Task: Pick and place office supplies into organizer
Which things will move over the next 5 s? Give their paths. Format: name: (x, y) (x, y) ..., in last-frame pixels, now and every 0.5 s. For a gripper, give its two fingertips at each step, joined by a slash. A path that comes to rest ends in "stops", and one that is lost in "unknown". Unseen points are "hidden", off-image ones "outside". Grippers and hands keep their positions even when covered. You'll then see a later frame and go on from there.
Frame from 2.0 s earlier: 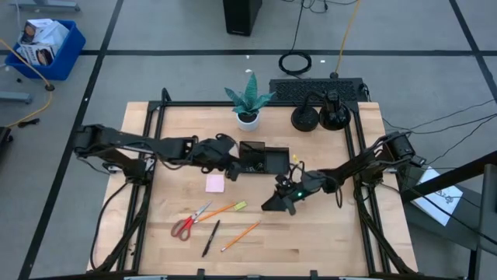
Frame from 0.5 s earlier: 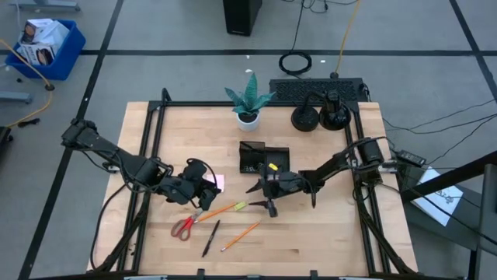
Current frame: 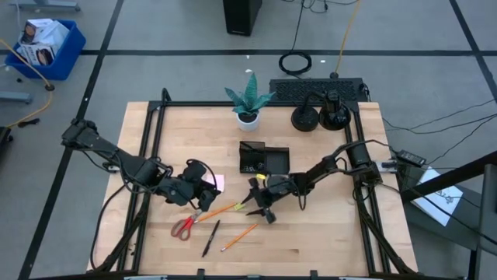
green eraser: (240, 205) (240, 205) (240, 205) (240, 205) (240, 205) (241, 205) (240, 204) (238, 203) (237, 196) (240, 185) (244, 175)
robot's right gripper: (245, 215)/(240, 205) (246, 211)/(241, 202) (245, 209)/(240, 200) (245, 209)/(241, 200) (240, 209)/(237, 201) (241, 207)/(239, 204) (238, 207)/(237, 203) (236, 205)/(235, 203) (235, 197)/(235, 194) (237, 183)/(237, 179) (239, 173)/(240, 169)

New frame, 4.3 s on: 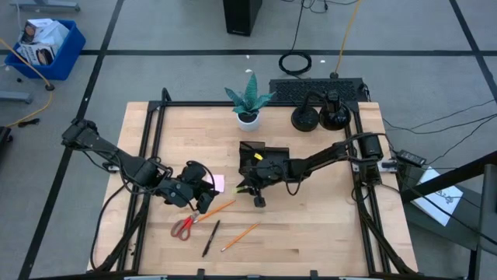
green eraser: (238, 189) (243, 179) (247, 169) (251, 159) stops
robot's right gripper: (237, 191)/(236, 188) (240, 175)/(240, 172) (245, 165)/(245, 161) (248, 160)/(249, 157) (248, 160)/(250, 156) (247, 162)/(250, 153) (244, 202)/(243, 193) (254, 225)/(250, 216) (255, 229)/(250, 221) stops

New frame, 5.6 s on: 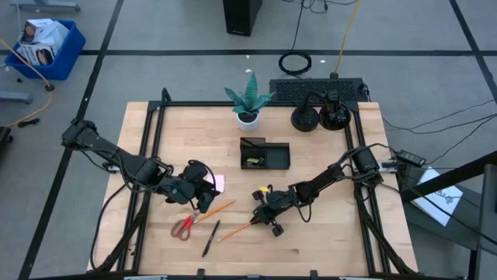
orange pencil: (238, 229) (235, 225) (235, 226) (237, 227) (237, 227) (237, 227) (237, 226) (235, 224) (237, 214) (240, 200) (243, 185)
robot's left gripper: (217, 187)/(221, 192) (217, 186)/(220, 193) (216, 186)/(220, 192) (216, 184)/(220, 190) (217, 183)/(221, 189) (217, 183)/(221, 188) (217, 182)/(221, 188) (217, 182)/(221, 188) (217, 182)/(221, 188) (219, 178)/(224, 184) (213, 157)/(217, 163)
robot's right gripper: (251, 222)/(250, 221) (247, 219)/(247, 219) (247, 229)/(245, 224) (247, 231)/(243, 221) (247, 229)/(244, 219) (245, 226)/(243, 218) (246, 225)/(244, 218) (247, 222)/(247, 221) (243, 217)/(243, 216) (241, 214)/(241, 213) (248, 196)/(248, 195)

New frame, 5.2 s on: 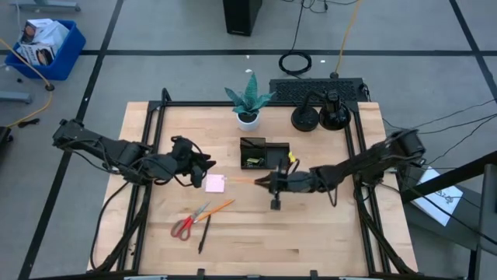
orange pencil: (245, 180) (258, 156) (262, 143) (262, 137) (261, 137) (261, 133) (263, 134) stops
robot's right gripper: (254, 183)/(254, 182) (268, 154)/(269, 153) (271, 148)/(271, 147) (276, 137)/(276, 136) (269, 140)/(269, 139) (272, 134)/(272, 133) stops

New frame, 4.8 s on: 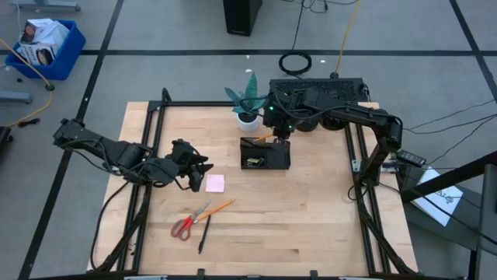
orange pencil: (266, 137) (264, 136) (259, 140) (246, 130) (234, 119) (222, 114) (220, 115) (218, 118) (218, 118) (216, 123) (216, 123)
robot's left gripper: (210, 158)/(214, 165) (213, 154)/(219, 159) (218, 153)/(226, 159) (201, 128)/(202, 133) (192, 121)/(189, 124) (199, 118)/(196, 121) (201, 116)/(199, 118) (202, 110)/(199, 113) (208, 113)/(206, 115) stops
robot's right gripper: (274, 135)/(274, 134) (272, 135)/(273, 134) (267, 138)/(267, 137) (260, 124)/(260, 123) (249, 115)/(249, 114) (241, 116)/(241, 115) (237, 120)/(237, 119) (236, 121)/(236, 120) (235, 121)/(235, 120) (233, 126)/(233, 125) (232, 124)/(232, 123)

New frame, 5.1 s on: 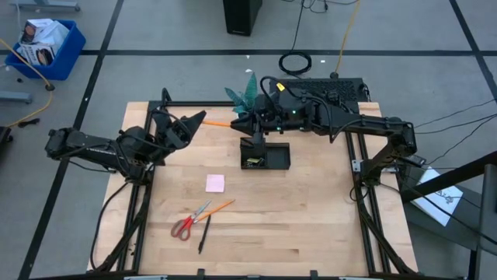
orange pencil: (216, 123) (217, 124) (229, 130) (233, 127) (237, 126) (246, 134) (245, 142) stops
robot's left gripper: (205, 111)/(205, 111) (206, 112)/(206, 112) (215, 117)/(215, 117) (216, 110)/(216, 110) (236, 113)/(236, 113) (243, 121)/(243, 121) (247, 122)/(250, 123) (237, 109)/(240, 110) (221, 116)/(220, 118) (215, 129)/(213, 131) (206, 124)/(203, 126)
robot's right gripper: (232, 124)/(232, 123) (233, 124)/(234, 120) (259, 117)/(261, 109) (273, 117)/(276, 109) (274, 127)/(278, 121) (275, 120)/(278, 114) (276, 121)/(278, 116) (273, 156)/(271, 149) (269, 181)/(266, 173) (246, 193)/(243, 185) (233, 201)/(230, 194)

